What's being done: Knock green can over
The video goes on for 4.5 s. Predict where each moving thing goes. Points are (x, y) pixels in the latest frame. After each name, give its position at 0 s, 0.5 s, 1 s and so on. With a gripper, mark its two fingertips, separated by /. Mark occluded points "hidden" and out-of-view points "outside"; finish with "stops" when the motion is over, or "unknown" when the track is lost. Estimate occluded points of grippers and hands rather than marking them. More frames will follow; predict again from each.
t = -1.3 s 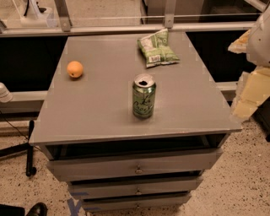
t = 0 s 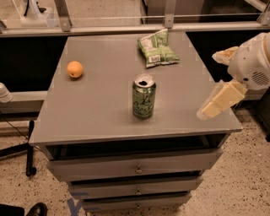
green soda can: (144, 96) (144, 96) (144, 96) (144, 96) (144, 96) (136, 89) (128, 83) (123, 77) stops
robot gripper: (200, 116)/(213, 57) (175, 112)/(193, 60) (150, 115)/(171, 67) (139, 112)/(160, 67) (127, 109)/(148, 67) (113, 93)/(138, 54) (99, 77)/(128, 41) (94, 70)/(124, 36) (113, 83)/(140, 49) (144, 93)/(167, 57)

